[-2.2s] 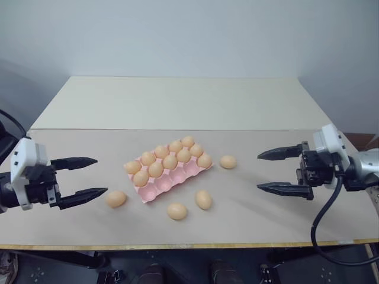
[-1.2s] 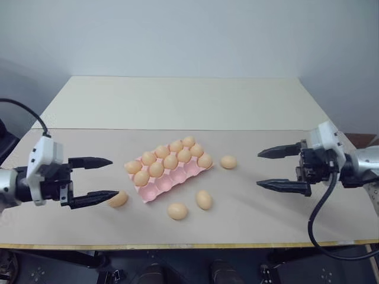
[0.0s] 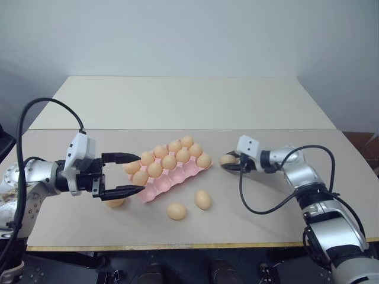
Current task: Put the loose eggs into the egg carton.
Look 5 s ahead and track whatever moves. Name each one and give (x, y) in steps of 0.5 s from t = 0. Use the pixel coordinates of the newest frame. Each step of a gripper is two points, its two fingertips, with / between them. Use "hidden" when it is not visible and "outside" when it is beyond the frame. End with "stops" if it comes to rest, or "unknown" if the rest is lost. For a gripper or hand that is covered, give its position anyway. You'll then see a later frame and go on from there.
brown egg: (227, 160) (212, 161) (191, 167) stops
brown egg: (204, 200) (204, 200) (204, 200) (204, 200) (204, 200) (204, 200) (203, 199) (191, 184) (179, 171) (179, 174) (178, 174)
left gripper: (141, 159)/(145, 188) (129, 161)/(135, 190) (120, 165)/(126, 194) (115, 167)/(120, 197) (105, 174)/(108, 206) (115, 177)/(115, 210) (130, 182)/(127, 215) (124, 169)/(124, 201) (116, 157)/(121, 187) (114, 162)/(119, 192) (108, 169)/(111, 200)
right gripper: (226, 154)/(221, 166) (209, 149)/(204, 166) (188, 150)/(183, 173) (225, 152)/(222, 180) (249, 169)/(251, 200) (209, 178)/(213, 208) (195, 188)/(199, 211) (183, 175)/(184, 194) (174, 156)/(172, 178) (204, 156)/(201, 184) (248, 164)/(246, 193)

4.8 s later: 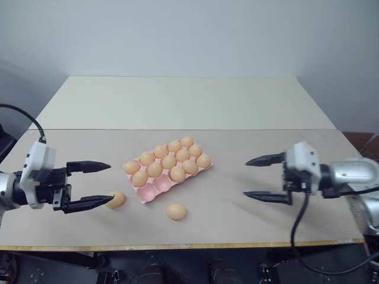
brown egg: (177, 211) (177, 211) (177, 211) (177, 211) (179, 211) (170, 184) (163, 176) (164, 181) stops
left gripper: (111, 166)/(114, 197) (103, 172)/(105, 204) (126, 177)/(127, 209) (168, 183)/(164, 215) (188, 201)/(181, 228) (172, 174)/(174, 194) (165, 168)/(170, 184) (159, 159)/(162, 184) (117, 166)/(122, 195) (85, 179)/(92, 209) (102, 182)/(109, 208)
right gripper: (245, 164)/(243, 193) (252, 164)/(251, 194) (250, 163)/(249, 194) (244, 162)/(243, 193) (243, 163)/(242, 194) (243, 161)/(241, 192) (243, 159)/(241, 190) (242, 159)/(239, 190) (248, 159)/(247, 190) (256, 158)/(257, 190) (256, 157)/(256, 189)

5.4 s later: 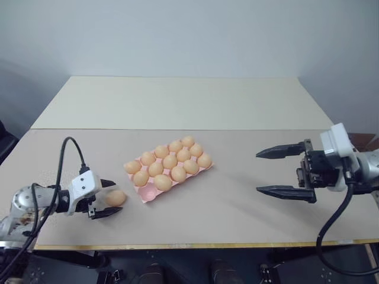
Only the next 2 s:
brown egg: (115, 198) (128, 187) (143, 180) (147, 189) (147, 189)
left gripper: (116, 184)/(123, 208) (129, 177)/(134, 195) (144, 172)/(150, 188) (151, 170)/(152, 197) (103, 160)/(110, 188)

